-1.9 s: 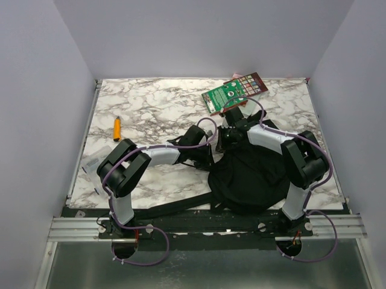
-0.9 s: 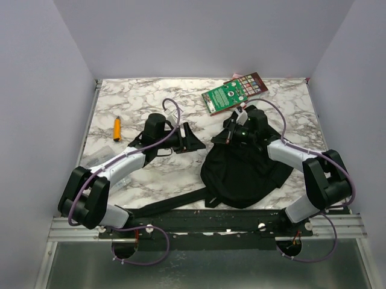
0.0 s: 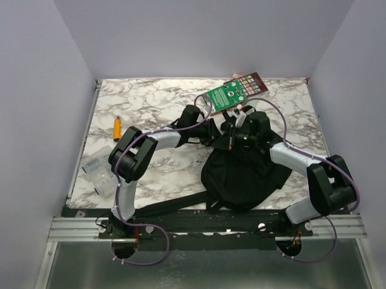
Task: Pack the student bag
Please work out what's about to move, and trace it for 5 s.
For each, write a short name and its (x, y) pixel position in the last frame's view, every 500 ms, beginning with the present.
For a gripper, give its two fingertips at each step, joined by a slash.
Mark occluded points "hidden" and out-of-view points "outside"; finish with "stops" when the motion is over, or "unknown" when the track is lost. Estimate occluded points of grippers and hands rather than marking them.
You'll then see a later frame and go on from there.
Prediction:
black backpack: (247, 163) (250, 160) (251, 160) (251, 161) (252, 157) (251, 157) (250, 157) (250, 156) (244, 154) stops
robot's left gripper: (223, 143)/(226, 141) (231, 138)/(231, 138) (217, 140)/(227, 138) (211, 164)/(218, 163) (219, 148)/(219, 148) (204, 148)/(213, 148) (190, 164)/(202, 161) (211, 162)/(213, 161) (202, 150)/(202, 150) stops
robot's right gripper: (212, 146)/(212, 146) (204, 165)/(204, 165) (204, 165)/(204, 165) (205, 166)/(205, 166) (209, 172)/(209, 172) (210, 182)/(210, 182) (206, 176)/(206, 176) (206, 176)/(206, 176) (214, 185)/(214, 185) (241, 193)/(241, 193) (253, 189)/(253, 189)

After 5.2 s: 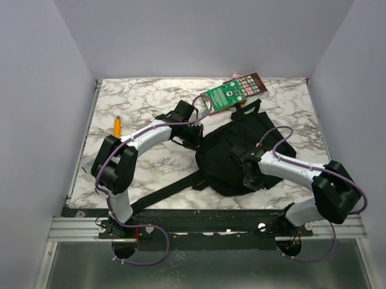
robot's left gripper: (203, 151)/(204, 151) (206, 151)/(206, 151) (211, 153)/(212, 153) (213, 153)/(215, 153) (199, 151)/(212, 154) (222, 170)/(232, 169) (206, 160)/(215, 159) (190, 137)/(203, 141) (188, 143)/(202, 148) stops
robot's right gripper: (255, 188)/(256, 189) (236, 175)/(253, 176) (210, 164)/(223, 161) (216, 162)/(216, 162) (238, 154)/(238, 154) (255, 136)/(255, 136) (222, 165)/(234, 164) (229, 105)/(241, 112) (222, 107)/(228, 118) (219, 102)/(223, 113) (218, 104)/(219, 106)

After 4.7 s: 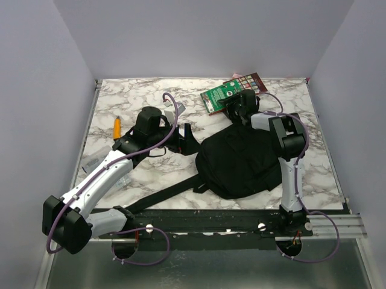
green book: (223, 98) (223, 97) (223, 97) (221, 106) (209, 106) (196, 105) (183, 105) (162, 123) (166, 136) (179, 145) (203, 152)
robot's left gripper: (190, 143)/(203, 148) (190, 143)/(202, 147) (199, 137)/(203, 131) (207, 137)/(211, 127) (208, 126)/(213, 118) (210, 120)/(211, 119) (178, 117)/(180, 116) (152, 135)/(155, 134) (159, 144)/(162, 144) (168, 150)/(170, 150) (189, 157)/(191, 155)
robot's right gripper: (219, 102)/(222, 110) (218, 105)/(219, 106) (224, 110)/(223, 112) (223, 116)/(221, 118) (222, 120)/(221, 122) (219, 123)/(219, 125) (217, 136)/(226, 142) (204, 164)/(216, 158) (221, 164)/(221, 164) (229, 144)/(229, 144) (234, 130)/(234, 130)

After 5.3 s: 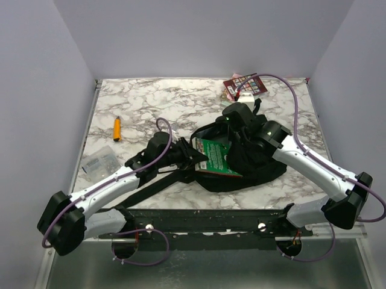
green book: (219, 157) (221, 148) (224, 143) hidden (243, 152) (243, 152) hidden hidden hidden hidden hidden
robot's left gripper: (206, 159)/(207, 157) (212, 149)/(213, 147) (233, 147)/(235, 145) (237, 155)/(246, 147) (223, 156)/(238, 145) (201, 146)/(216, 144) (175, 125)/(193, 129) (175, 126)/(194, 136) (184, 132)/(201, 146) (187, 134)/(204, 148) (187, 134)/(204, 148)
robot's right gripper: (232, 130)/(232, 130) (232, 128)/(232, 128) (231, 127)/(231, 127) (239, 125)/(239, 125) (242, 126)/(242, 126) (238, 135)/(239, 135) (212, 156)/(222, 157) (241, 99)/(250, 110) (258, 88)/(263, 101) (261, 88)/(263, 97) (260, 91)/(260, 93)

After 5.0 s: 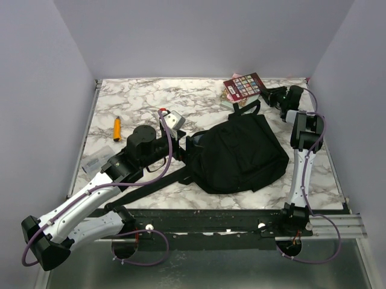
dark red book with picture grid: (245, 87) (244, 86) (250, 80) (250, 83) (237, 103) (233, 111) (232, 113) (196, 106) (166, 105) (167, 115) (168, 126)
robot's left gripper: (187, 134)/(204, 148) (188, 135)/(205, 148) (189, 136)/(206, 148) (189, 132)/(202, 136) (208, 139)/(212, 131) (218, 127)/(217, 117) (221, 118)/(221, 117) (191, 115)/(191, 115) (147, 120)/(148, 119) (146, 124)/(146, 124) (159, 130)/(159, 130)
robot's right gripper: (260, 90)/(260, 93) (262, 87)/(261, 89) (264, 90)/(264, 90) (279, 78)/(279, 78) (260, 101)/(260, 101) (260, 107)/(260, 107) (260, 111)/(260, 111) (251, 117)/(256, 125) (196, 160)/(213, 156) (205, 164)/(213, 161) (226, 140)/(226, 140)

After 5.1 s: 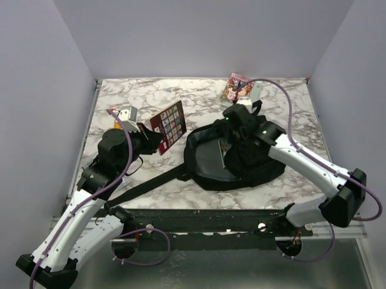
dark red book with picture grid: (168, 127) (193, 143) (221, 152) (241, 151) (243, 151) (243, 151) (242, 151) hidden hidden hidden hidden
robot's left gripper: (163, 134)/(163, 134) (188, 154)/(188, 154) (208, 151)/(208, 151) (236, 149)/(236, 148) (227, 152)/(236, 144) (212, 153)/(223, 146) (175, 139)/(190, 139) (166, 121)/(185, 125) (153, 122)/(174, 126) stops
robot's right gripper: (231, 135)/(231, 135) (230, 134)/(230, 134) (229, 133)/(229, 133) (230, 134)/(230, 134) (231, 135)/(231, 135) (232, 135)/(232, 135) (213, 160)/(214, 160) (189, 139)/(206, 136) (202, 106)/(218, 99) (209, 102)/(221, 92) (218, 101)/(228, 90)

